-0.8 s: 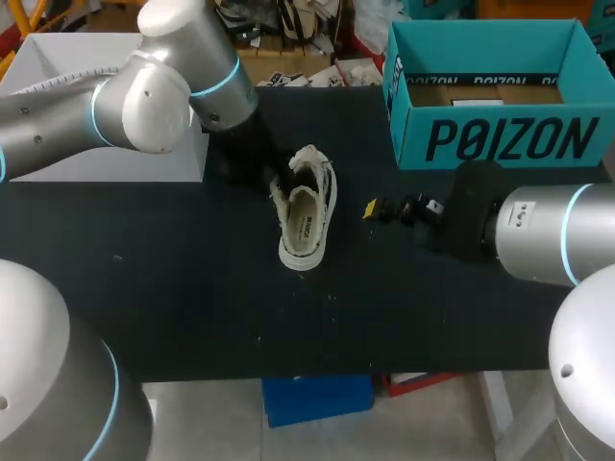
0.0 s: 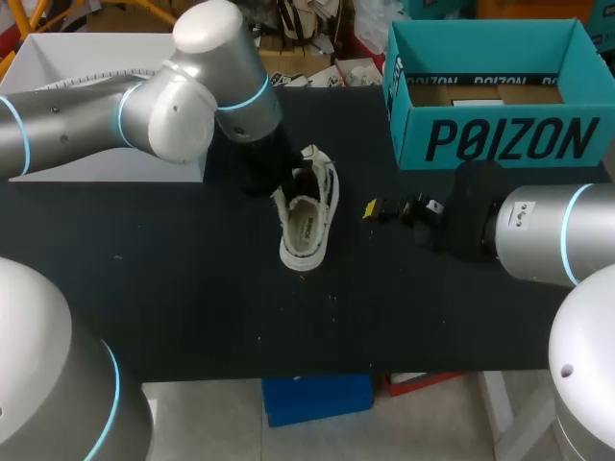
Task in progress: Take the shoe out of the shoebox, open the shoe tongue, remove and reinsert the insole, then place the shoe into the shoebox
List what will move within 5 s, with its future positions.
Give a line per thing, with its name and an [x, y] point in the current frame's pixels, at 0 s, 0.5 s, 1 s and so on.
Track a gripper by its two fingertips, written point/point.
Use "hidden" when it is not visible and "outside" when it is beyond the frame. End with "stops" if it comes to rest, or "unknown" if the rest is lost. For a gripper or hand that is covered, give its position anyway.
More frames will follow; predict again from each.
white canvas sneaker: [307, 207] [307, 187] [303, 137] [267, 90] [195, 66] [134, 63] [110, 62] [111, 67] [113, 72] [121, 84] [129, 97]
robot's left gripper: [293, 202]/[291, 202] [295, 182]/[293, 183] [289, 133]/[288, 133] [252, 89]/[251, 90] [183, 80]/[183, 82] [123, 72]/[123, 74] [98, 63]/[98, 65] [99, 66]/[99, 68] [103, 79]/[103, 80] [117, 89]/[117, 90] [126, 89]/[124, 99]

